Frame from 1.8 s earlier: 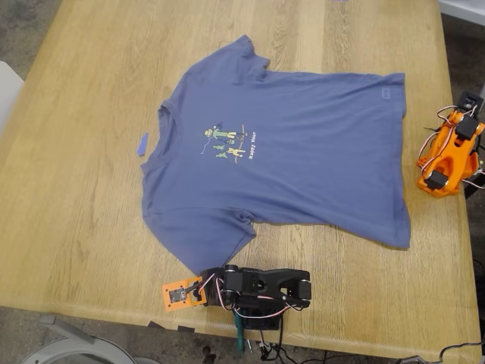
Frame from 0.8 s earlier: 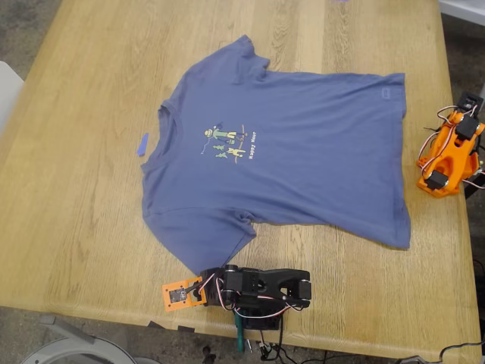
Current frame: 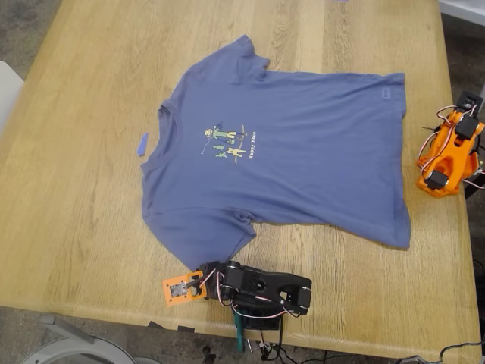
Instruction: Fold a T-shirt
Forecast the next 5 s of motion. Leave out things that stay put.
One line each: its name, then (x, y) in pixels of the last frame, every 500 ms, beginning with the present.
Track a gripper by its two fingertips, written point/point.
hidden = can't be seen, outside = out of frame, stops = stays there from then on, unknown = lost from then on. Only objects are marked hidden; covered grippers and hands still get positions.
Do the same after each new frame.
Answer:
left gripper: (194, 289)/(194, 278) (188, 288)/(195, 264) (182, 286)/(195, 251) (178, 281)/(198, 235) (179, 258)/(209, 214) (171, 237)/(201, 194) (160, 221)/(187, 179) (150, 210)/(178, 173) (142, 201)/(171, 168) (137, 197)/(163, 166) (140, 191)/(162, 164)
right gripper: (449, 115)/(455, 112) (426, 105)/(441, 97) (404, 96)/(426, 82) (385, 92)/(410, 73) (377, 111)/(387, 87) (338, 145)/(338, 119) (302, 163)/(299, 139) (291, 173)/(288, 150) (287, 181)/(283, 159) (288, 188)/(283, 166) (288, 187)/(283, 166)

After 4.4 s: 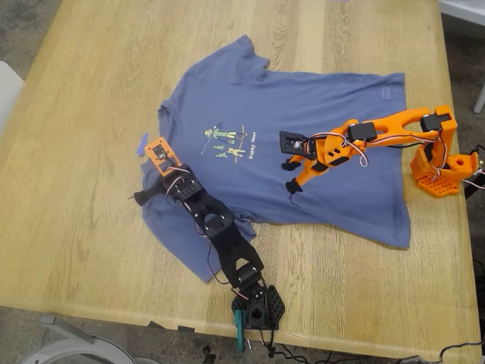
left gripper: (136, 199)/(164, 166) (139, 193)/(162, 164) (142, 187)/(161, 162) (145, 181)/(159, 162) (147, 177)/(158, 162) (150, 172)/(157, 163) (152, 168)/(158, 163) (155, 166)/(159, 162) (158, 165)/(162, 161) (161, 165)/(165, 161) (164, 165)/(168, 161)
right gripper: (288, 188)/(283, 166) (288, 187)/(283, 166) (288, 187)/(284, 165) (288, 184)/(285, 164) (288, 181)/(286, 161) (288, 177)/(287, 158) (286, 177)/(286, 158) (282, 180)/(283, 160) (278, 182)/(281, 162) (275, 183)/(279, 165) (271, 185)/(277, 168)

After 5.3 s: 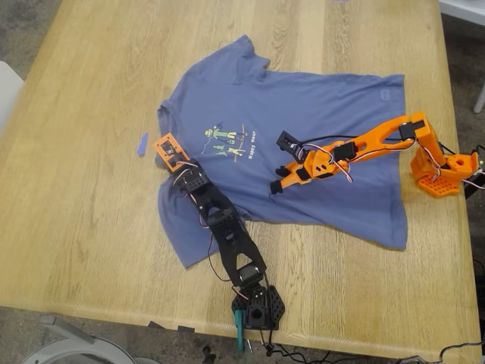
blue T-shirt: (271, 152) (271, 153) (273, 155) (278, 155) (282, 152) (287, 148) (294, 143) (301, 141) (309, 139) (316, 136) (318, 133)
left gripper: (167, 165)/(171, 162) (174, 167)/(178, 164) (182, 168)/(186, 165) (200, 164)/(204, 161) (218, 155)/(222, 153) (232, 153)/(236, 151) (250, 151)/(254, 150) (274, 147)/(278, 147) (301, 143)/(306, 143) (329, 138)/(333, 140) (356, 148)/(361, 150)
right gripper: (271, 188)/(277, 171) (272, 195)/(277, 177) (274, 193)/(275, 184) (273, 191)/(275, 185) (275, 180)/(276, 175) (279, 158)/(279, 154) (286, 140)/(286, 135) (292, 127)/(291, 122) (295, 117)/(294, 113) (299, 107)/(298, 103) (305, 104)/(303, 99)

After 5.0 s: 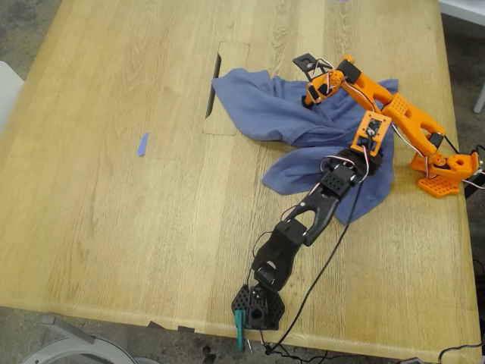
blue T-shirt: (318, 133) (321, 133) (321, 133) (321, 133) (321, 133) (321, 133) (321, 133) (321, 133) (320, 131) (317, 129) (311, 124)
left gripper: (356, 148)/(361, 150) (372, 158)/(377, 160) (374, 166)/(378, 168) (383, 184)/(387, 189) (356, 174)/(387, 190) (359, 166)/(384, 185) (362, 158)/(382, 181) (364, 158)/(376, 173) (359, 159)/(365, 165) (351, 155)/(356, 158) (336, 145)/(341, 147)
right gripper: (305, 104)/(303, 99) (304, 105)/(302, 100) (305, 105)/(303, 100) (307, 104)/(305, 99) (308, 104)/(307, 99) (309, 104)/(307, 99) (309, 104)/(308, 99) (309, 104)/(308, 99) (309, 103)/(308, 98) (307, 98)/(306, 93) (306, 90)/(305, 86)

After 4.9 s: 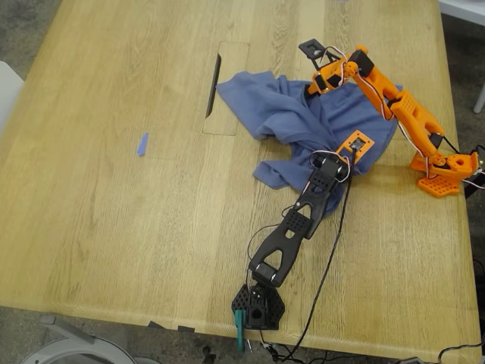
blue T-shirt: (312, 125) (307, 121) (307, 116) (310, 112) (322, 110) (335, 109) (348, 114) (359, 124) (371, 132) (382, 140) (384, 153)
left gripper: (339, 148)/(343, 150) (327, 133)/(332, 135) (317, 116)/(322, 118) (315, 103)/(320, 105) (318, 95)/(324, 97) (323, 87)/(329, 89) (325, 84)/(332, 86) (327, 84)/(334, 85) (334, 87)/(341, 88) (348, 101)/(355, 103) (352, 119)/(359, 121)
right gripper: (306, 93)/(305, 88) (306, 82)/(305, 77) (309, 68)/(309, 63) (311, 58)/(311, 53) (332, 46)/(333, 40) (358, 31)/(360, 26) (386, 27)/(388, 21) (415, 29)/(417, 23) (440, 32)/(443, 26) (456, 43)/(459, 37) (459, 60)/(461, 53)

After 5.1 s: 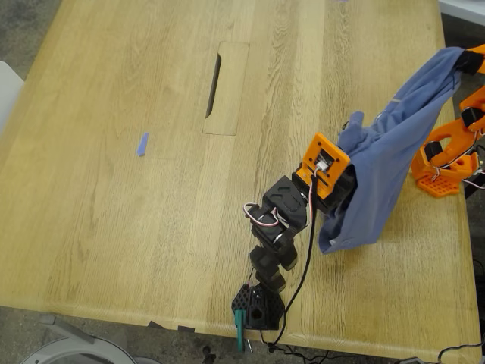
blue T-shirt: (383, 156) (373, 164) (364, 171) (361, 178) (358, 186) (345, 198) (338, 200) (332, 197) (323, 190) (313, 184) (304, 175)
left gripper: (350, 121)/(357, 122) (339, 136)/(346, 138) (329, 152)/(335, 155) (330, 162)/(336, 165) (330, 174)/(336, 177) (309, 178)/(315, 180) (296, 178)/(302, 180) (275, 176)/(281, 177) (254, 168)/(260, 167) (234, 156)/(240, 155) (222, 144)/(227, 143)
right gripper: (457, 63)/(458, 57) (447, 74)/(448, 67) (436, 84)/(437, 77) (433, 94)/(434, 88) (428, 108)/(428, 102) (398, 127)/(397, 121) (361, 133)/(360, 127) (335, 126)/(334, 120) (315, 118)/(315, 112) (296, 108)/(298, 103) (287, 100)/(289, 96)

